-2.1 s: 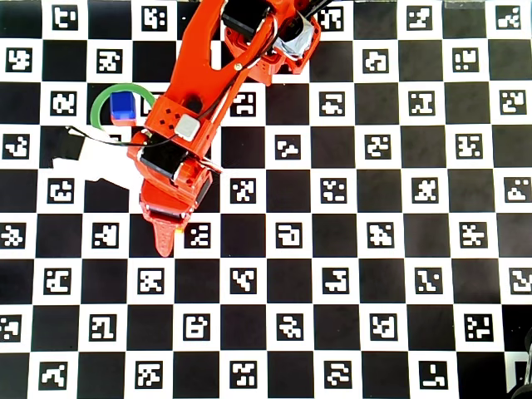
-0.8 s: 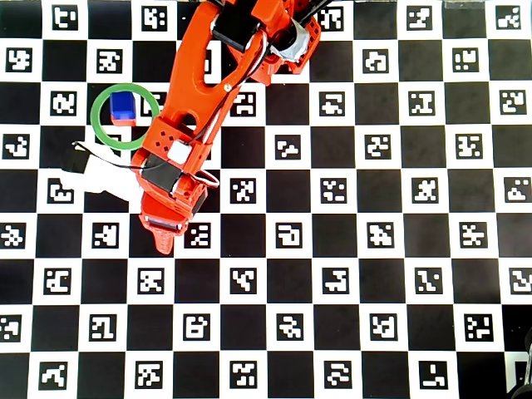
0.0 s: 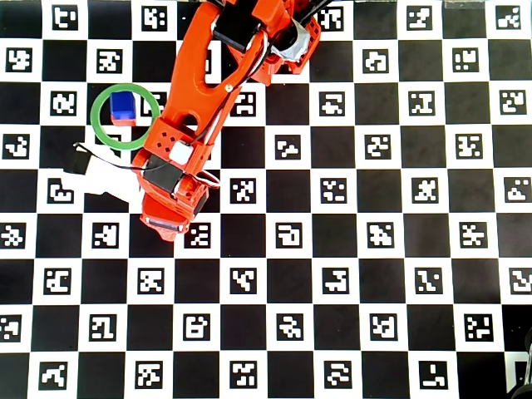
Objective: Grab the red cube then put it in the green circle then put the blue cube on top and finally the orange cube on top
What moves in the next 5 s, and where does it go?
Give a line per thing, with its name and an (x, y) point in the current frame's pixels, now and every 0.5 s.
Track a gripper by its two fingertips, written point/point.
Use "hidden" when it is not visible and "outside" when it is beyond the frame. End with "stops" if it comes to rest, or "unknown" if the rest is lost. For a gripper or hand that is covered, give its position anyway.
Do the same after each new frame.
orange cube: hidden hidden hidden hidden (155, 136) (141, 120) (121, 95) (126, 91) (122, 94) (116, 97) (118, 98)
red robot gripper: (170, 239)/(176, 214) (176, 232)/(181, 214) (177, 213)/(180, 195) (165, 185)/(169, 165) (152, 158)/(154, 137) (136, 137)/(136, 115) (119, 113)/(118, 92) (125, 110)/(123, 89) (121, 112)/(118, 91) (116, 117)/(113, 95) (117, 118)/(115, 96)

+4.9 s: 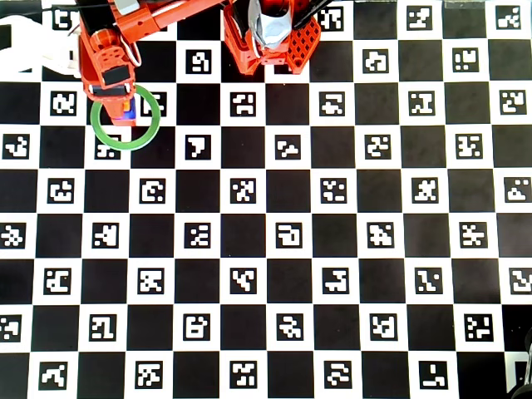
red robot gripper: (117, 118)/(115, 96) (118, 118)/(115, 96) (119, 123)/(115, 96) (123, 135)/(117, 95) (129, 133)/(121, 90) (139, 152)/(136, 101) (150, 179)/(153, 117) (178, 197)/(184, 142) (233, 205)/(236, 182) (244, 199)/(243, 188) (244, 190)/(239, 185)

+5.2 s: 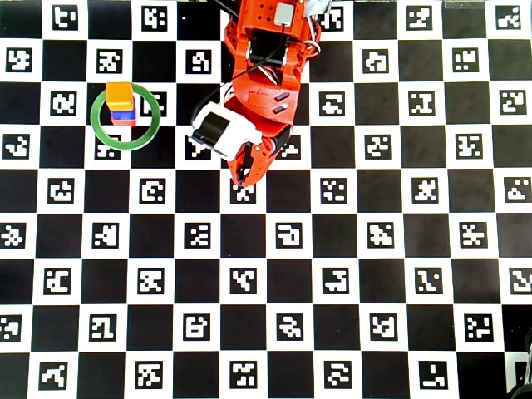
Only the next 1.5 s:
red robot gripper: (244, 186)/(238, 185) (257, 175)/(250, 175) (261, 160)/(254, 160) (263, 155)/(258, 155)

